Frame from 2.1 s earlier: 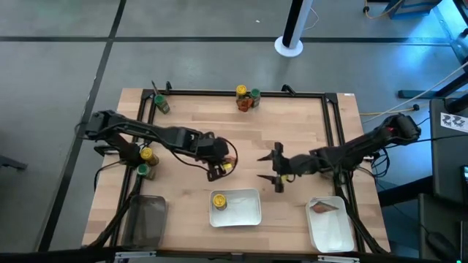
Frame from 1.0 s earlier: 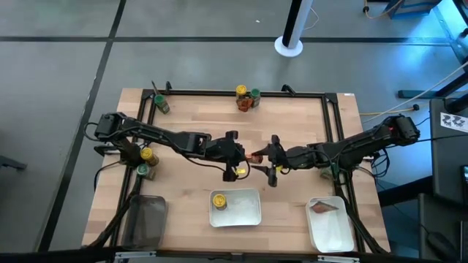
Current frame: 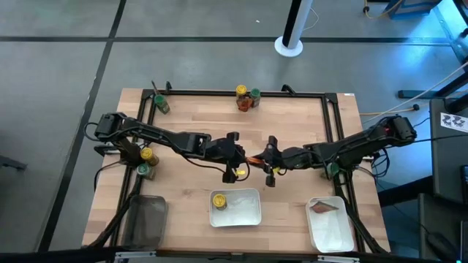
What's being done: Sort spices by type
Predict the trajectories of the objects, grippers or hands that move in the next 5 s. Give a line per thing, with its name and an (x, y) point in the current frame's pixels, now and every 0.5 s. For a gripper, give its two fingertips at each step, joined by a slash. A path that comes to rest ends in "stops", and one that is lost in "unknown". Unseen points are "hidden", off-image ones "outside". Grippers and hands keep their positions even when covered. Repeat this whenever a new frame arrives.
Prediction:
red spice packet: (254, 161) (258, 159) (262, 159) (273, 164) (284, 169) (282, 169) (273, 168) (263, 167) stops
robot's left gripper: (249, 161)/(249, 161) (251, 158)/(251, 161) (255, 155)/(255, 163) (245, 153)/(245, 163) (250, 153)/(250, 163) (256, 155)/(255, 165) (263, 162)/(261, 172) (262, 162)/(261, 169) (262, 166)/(262, 166) stops
robot's right gripper: (249, 162)/(250, 158) (252, 160)/(252, 157) (259, 161)/(260, 157) (276, 167)/(276, 164) (286, 173)/(286, 170) (283, 173)/(284, 170) (271, 170)/(271, 167) (263, 170)/(263, 167) (262, 170)/(263, 167) (267, 172)/(268, 159) (261, 169)/(263, 157)

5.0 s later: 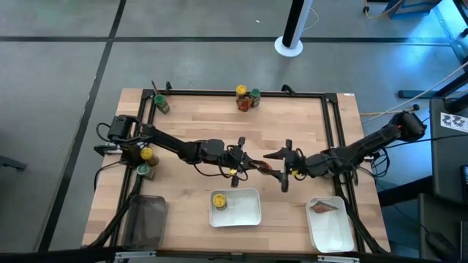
red spice packet: (261, 167) (261, 167) (261, 167) (277, 175) (293, 184) (306, 195) (313, 210) (318, 217) (317, 213) (317, 212) (319, 210)
robot's left gripper: (262, 167)/(262, 167) (261, 168)/(261, 168) (262, 167)/(261, 168) (261, 164)/(260, 171) (258, 164)/(257, 171) (258, 164)/(257, 171) (259, 163)/(258, 171) (261, 162)/(259, 169) (261, 162)/(260, 169) (262, 164)/(260, 172) (286, 180)/(285, 187)
robot's right gripper: (261, 169)/(263, 157) (257, 168)/(258, 161) (257, 165)/(257, 165) (262, 166)/(262, 166) (288, 179)/(288, 178) (309, 195)/(309, 195) (312, 214)/(312, 214) (314, 218)/(314, 218) (312, 216)/(312, 216) (313, 216)/(313, 215) (315, 214)/(315, 214)

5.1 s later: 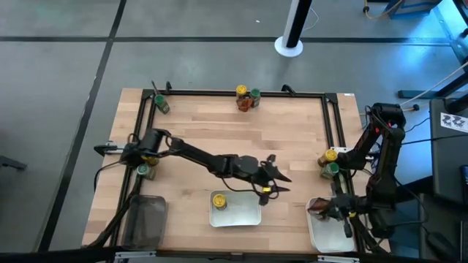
yellow-lidded spice jar: (150, 157) (169, 156) (177, 154) stops
robot's left gripper: (291, 182)/(290, 190) (302, 192)/(301, 199) (304, 191)/(302, 199) (303, 192)/(301, 199) (303, 192)/(301, 199) (303, 192)/(301, 199) (300, 191)/(299, 199) (275, 174)/(274, 182) (237, 152)/(237, 160) (200, 143)/(202, 150) (191, 140)/(194, 147)
robot's right gripper: (316, 213)/(316, 213) (315, 206)/(315, 206) (316, 208)/(316, 208) (318, 214)/(318, 214) (311, 210)/(311, 210) (314, 215)/(313, 210) (319, 219)/(317, 213) (314, 209)/(313, 203) (297, 189)/(297, 183) (285, 162)/(288, 155) (276, 155)/(284, 143)

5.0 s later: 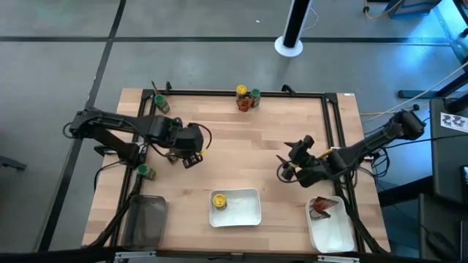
yellow-lidded spice jar: (176, 155) (176, 155) (176, 155) (176, 155) (176, 155) (176, 155) (178, 155) (179, 155) (185, 156) (207, 157) (228, 160)
robot's left gripper: (191, 140)/(194, 147) (188, 143)/(192, 148) (194, 140)/(195, 144) (191, 139)/(195, 147) (180, 138)/(187, 149) (178, 144)/(185, 155) (179, 144)/(186, 155) (182, 149)/(187, 159) (192, 148)/(195, 155) (213, 147)/(216, 154) (235, 156)/(236, 164)
robot's right gripper: (276, 155)/(284, 143) (272, 158)/(280, 146) (273, 158)/(280, 146) (273, 158)/(280, 146) (274, 159)/(281, 147) (274, 159)/(281, 147) (274, 159)/(281, 147) (274, 159)/(280, 148) (274, 159)/(280, 148) (274, 159)/(280, 148) (268, 162)/(275, 150)

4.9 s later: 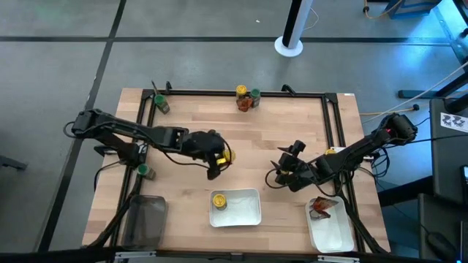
yellow-lidded spice jar: (225, 158) (238, 167) (246, 172) (246, 170) (246, 168) (247, 169) (248, 171) (249, 171) (249, 171) (249, 177) (250, 190)
robot's left gripper: (231, 154)/(232, 162) (248, 163)/(248, 172) (255, 168)/(254, 178) (255, 168)/(254, 177) (255, 167)/(254, 176) (256, 165)/(255, 174) (256, 167)/(256, 176) (256, 168)/(256, 177) (256, 166)/(256, 178) (243, 163)/(242, 177) (232, 164)/(232, 177)
robot's right gripper: (271, 160)/(277, 149) (259, 169)/(264, 155) (256, 171)/(260, 156) (256, 171)/(260, 155) (254, 179)/(256, 161) (251, 179)/(252, 160) (249, 176)/(252, 157) (247, 176)/(249, 161) (248, 175)/(249, 162) (248, 178)/(248, 165) (254, 199)/(250, 186)

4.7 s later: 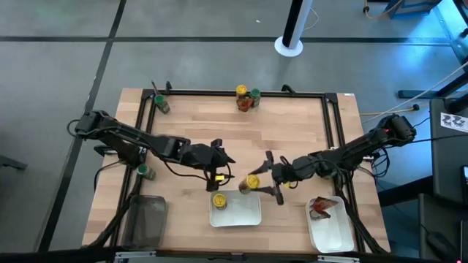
yellow-lidded spice jar: (249, 184) (251, 196) stops
robot's left gripper: (235, 163)/(235, 176) (232, 164)/(232, 177) (232, 164)/(232, 177) (232, 164)/(232, 177) (232, 164)/(232, 177) (231, 154)/(232, 166) (207, 147)/(211, 158) (174, 152)/(178, 163) (167, 164)/(170, 176) (166, 163)/(170, 177) (151, 164)/(156, 183)
robot's right gripper: (251, 190)/(248, 176) (252, 202)/(249, 189) (250, 204)/(247, 192) (249, 203)/(246, 189) (253, 197)/(250, 179) (259, 174)/(261, 156) (259, 167)/(263, 149) stops

